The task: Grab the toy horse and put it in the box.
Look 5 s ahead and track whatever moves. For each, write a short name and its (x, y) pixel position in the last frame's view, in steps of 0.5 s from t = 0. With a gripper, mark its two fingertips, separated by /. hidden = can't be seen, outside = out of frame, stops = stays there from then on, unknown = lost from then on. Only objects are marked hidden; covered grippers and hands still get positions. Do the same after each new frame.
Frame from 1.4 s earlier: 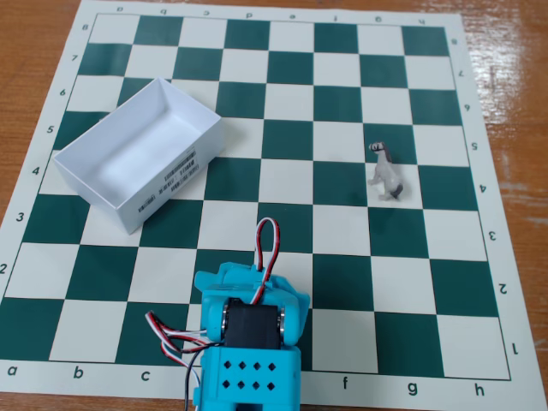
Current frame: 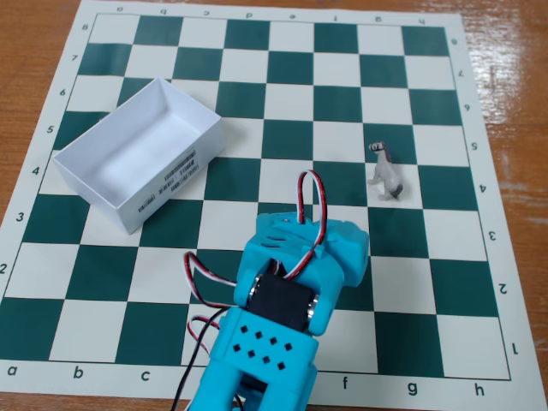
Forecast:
white toy horse: (386, 173) (386, 173) (386, 173) hidden hidden hidden (409, 185) hidden (202, 113) (166, 112) (141, 108)
gripper: (286, 357)/outside (340, 263)/(321, 320) (358, 247)/(341, 301) (357, 247)/(343, 295) (362, 239)/(349, 285) (364, 240)/(352, 285) (376, 229)/(374, 235) (352, 216)/(351, 222) (248, 186)/(248, 193) (143, 120)/(145, 127) (124, 100)/(127, 107)

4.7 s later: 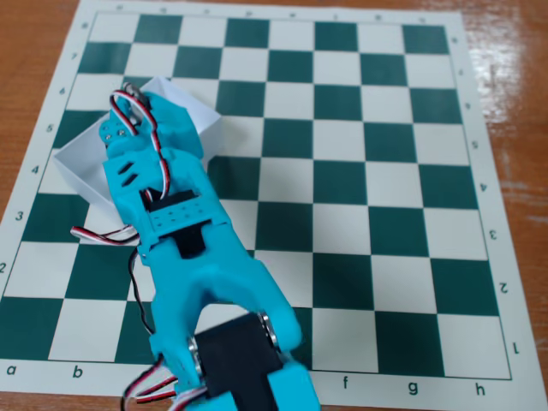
white toy horse: (142, 111) (140, 105) (133, 149) (128, 176) stops
gripper: (131, 114)/(133, 120) (124, 91)/(126, 98) (132, 90)/(141, 120) (229, 150)/(230, 189) (263, 318)/(258, 362) outside outside outside stops

